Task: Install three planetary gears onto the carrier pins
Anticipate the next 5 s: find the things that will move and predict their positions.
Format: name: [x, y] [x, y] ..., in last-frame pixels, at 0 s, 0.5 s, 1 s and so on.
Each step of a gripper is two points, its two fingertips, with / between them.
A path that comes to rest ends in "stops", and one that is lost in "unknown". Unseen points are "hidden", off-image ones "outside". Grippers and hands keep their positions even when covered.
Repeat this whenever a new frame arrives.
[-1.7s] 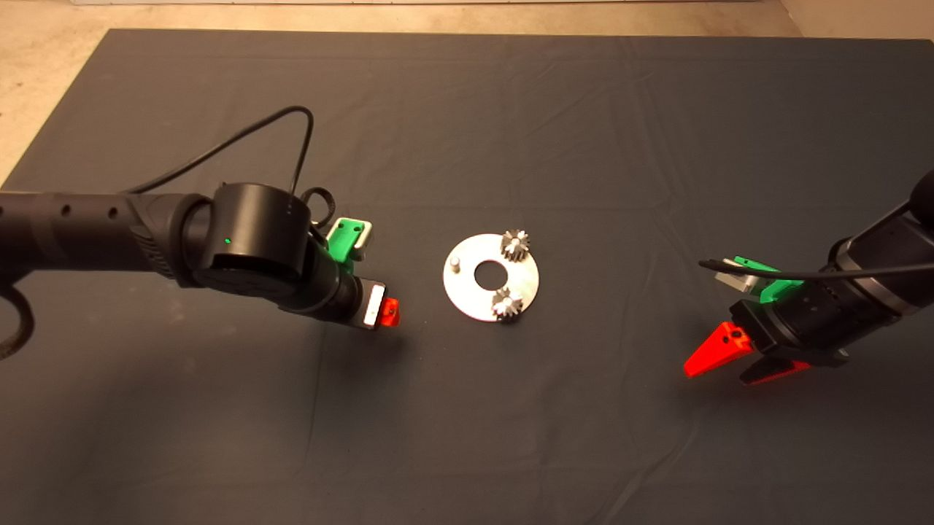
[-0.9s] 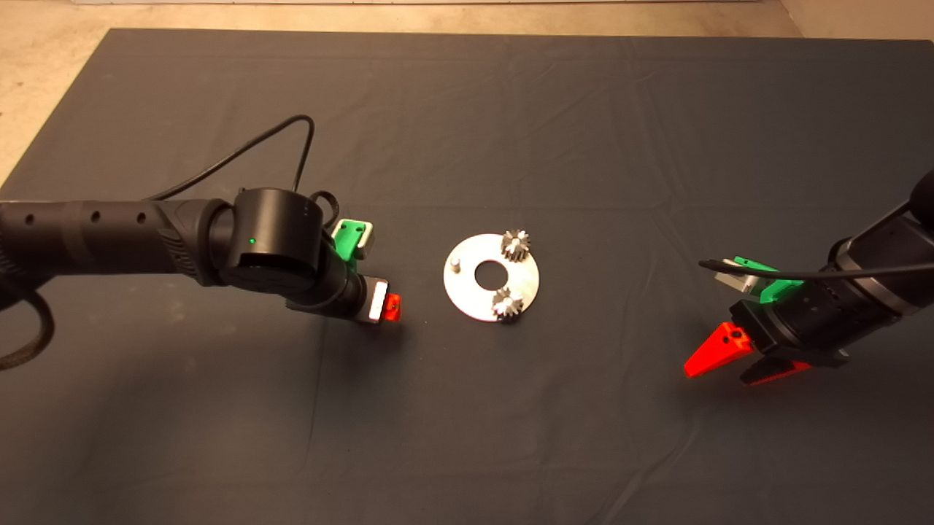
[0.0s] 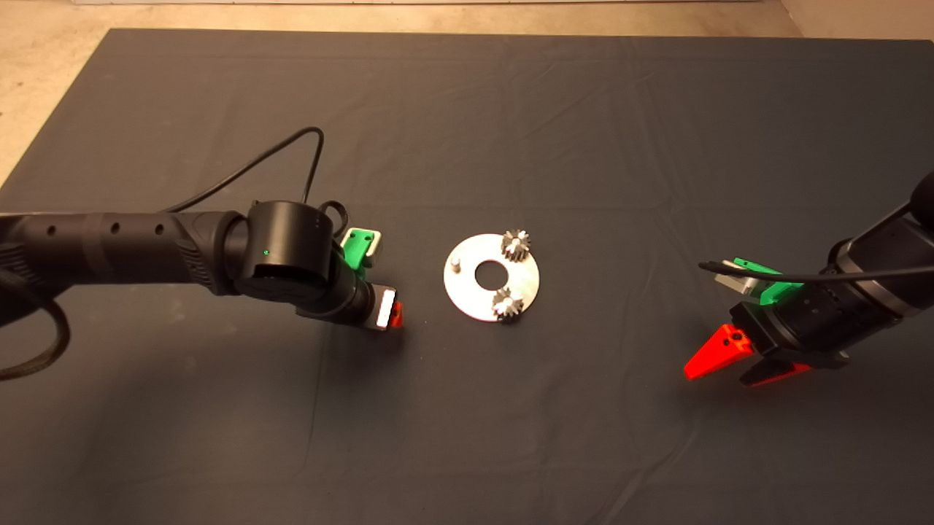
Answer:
robot's left gripper: [341, 312]/[395, 320] [346, 306]/[396, 313] [348, 306]/[391, 312] [349, 310]/[387, 316] [350, 310]/[380, 315] [352, 311]/[376, 314] [353, 311]/[374, 314] [356, 315]/[374, 319] [369, 299]/[385, 304] [395, 255]/[411, 262] [428, 252]/[443, 259]

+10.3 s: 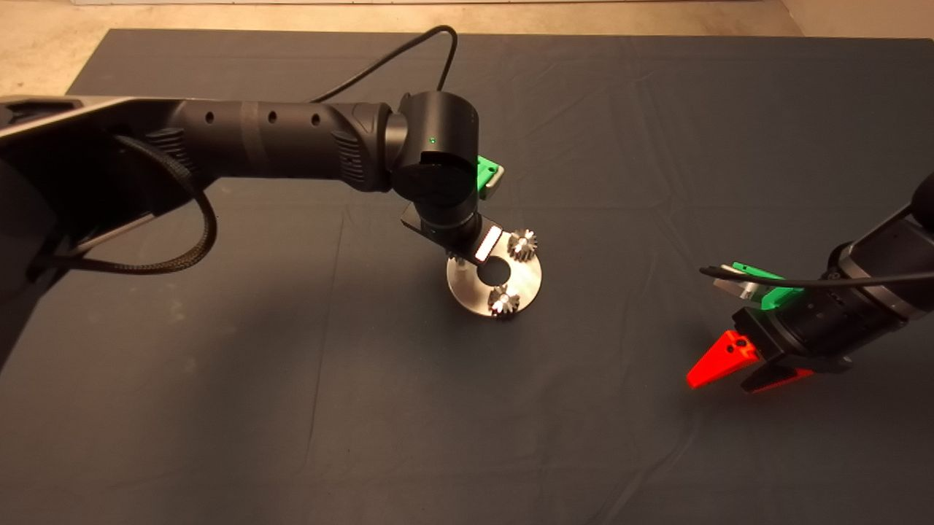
robot's left gripper: [452, 245]/[466, 252] [456, 245]/[470, 251] [456, 245]/[469, 252] [454, 253]/[467, 259] [454, 251]/[467, 257] [453, 248]/[466, 254] [453, 249]/[466, 255] [453, 249]/[466, 255] [450, 248]/[469, 257] [443, 246]/[470, 258] [330, 291]/[362, 301]
robot's right gripper: [697, 382]/[744, 389] [697, 382]/[744, 389] [697, 382]/[744, 389] [697, 382]/[745, 389] [697, 382]/[744, 389] [697, 382]/[745, 389] [697, 382]/[745, 389] [697, 382]/[745, 389] [697, 382]/[745, 389] [698, 382]/[745, 389] [676, 389]/[722, 389]

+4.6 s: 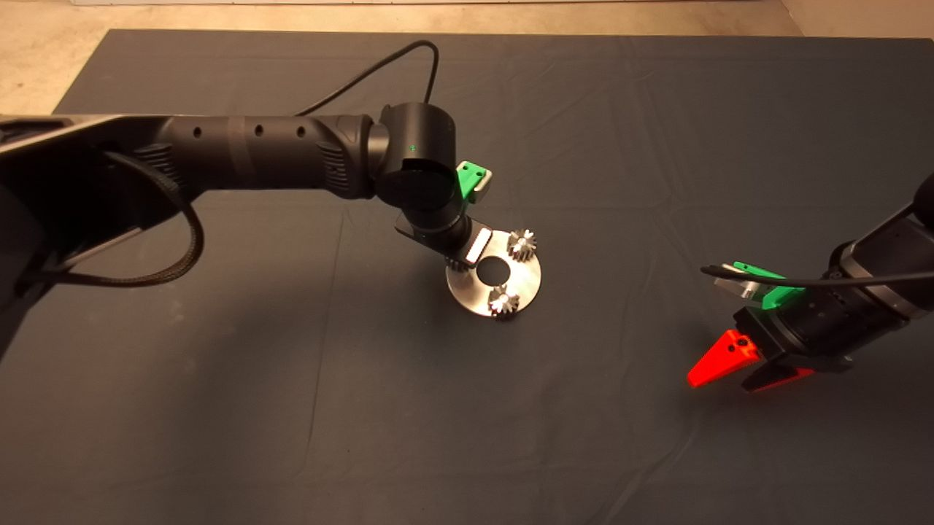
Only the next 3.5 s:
robot's left gripper: [438, 248]/[465, 259] [309, 315]/[343, 324] [264, 386]/[305, 385] [361, 426]/[403, 425] [361, 436]/[404, 434] [407, 487]/[454, 489] [385, 502]/[431, 500] [337, 503]/[381, 498]
robot's right gripper: [697, 382]/[745, 389] [656, 396]/[700, 392] [647, 396]/[707, 384] [660, 429]/[724, 414] [618, 473]/[687, 468] [598, 505]/[672, 505] [594, 521]/[668, 520] [594, 519]/[668, 519]

